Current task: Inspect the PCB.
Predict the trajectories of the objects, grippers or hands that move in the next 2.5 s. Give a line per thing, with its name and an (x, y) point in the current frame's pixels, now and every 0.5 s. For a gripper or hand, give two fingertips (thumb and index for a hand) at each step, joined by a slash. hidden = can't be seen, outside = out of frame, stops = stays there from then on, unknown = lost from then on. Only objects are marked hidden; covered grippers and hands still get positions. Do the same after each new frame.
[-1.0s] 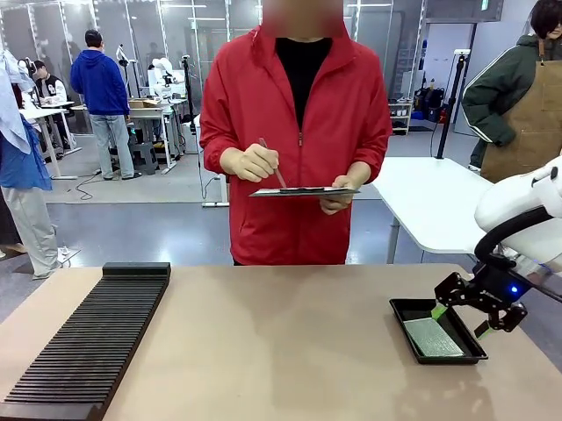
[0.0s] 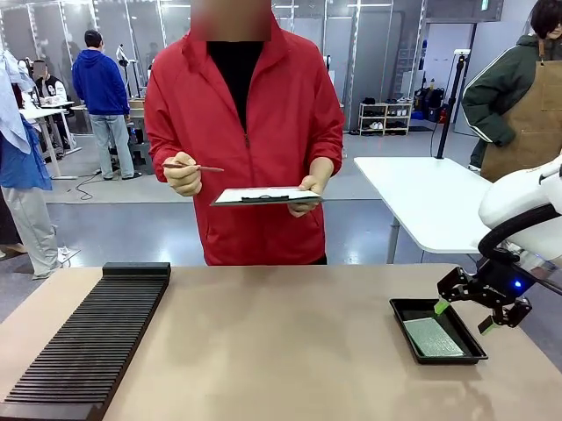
clipboard with paper: (267, 196) (266, 190) (276, 191) (286, 189) (286, 192) (280, 191)
thin pen: (193, 168) (241, 156) (259, 170) (276, 185) (278, 190) hidden
hand on the left: (193, 164)/(198, 169) (242, 150)/(249, 158) (270, 168)/(261, 176) (288, 183)/(275, 185) (280, 184)/(267, 189) (254, 178)/(238, 189)
hand on the right: (301, 188)/(290, 203) (306, 182)/(294, 198) (315, 183)/(301, 197) (322, 180)/(306, 192) (322, 184)/(310, 197) (317, 186)/(304, 200)
robot's right gripper: (478, 331)/(438, 312) (478, 331)/(438, 312) (478, 331)/(438, 312) (478, 331)/(438, 312) (462, 310)/(428, 282) (534, 301)/(522, 248)

